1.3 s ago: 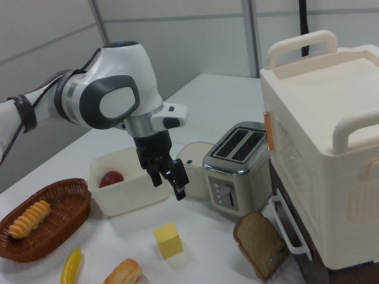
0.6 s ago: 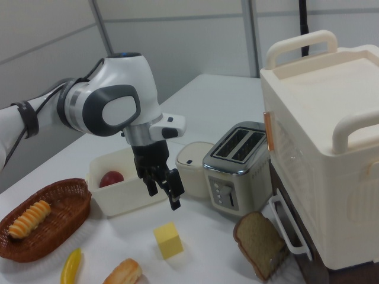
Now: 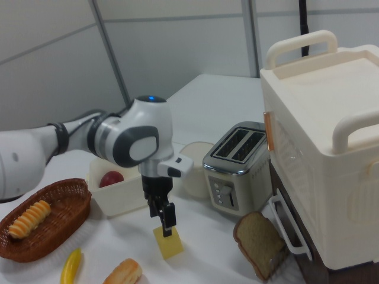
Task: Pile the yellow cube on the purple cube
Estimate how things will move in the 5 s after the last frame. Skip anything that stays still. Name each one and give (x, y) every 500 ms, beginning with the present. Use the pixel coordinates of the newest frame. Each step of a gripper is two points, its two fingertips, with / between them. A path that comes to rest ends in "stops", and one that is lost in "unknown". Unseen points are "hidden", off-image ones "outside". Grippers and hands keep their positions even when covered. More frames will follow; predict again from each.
yellow cube: (168, 240) (168, 233) (169, 225) (223, 267) hidden hidden hidden hidden hidden hidden hidden
gripper: (167, 236)/(155, 218) (172, 247)/(161, 231) (177, 235)/(166, 224) (234, 275)/(217, 258) outside outside outside outside outside (240, 279)/(205, 255) (168, 205)/(142, 192)

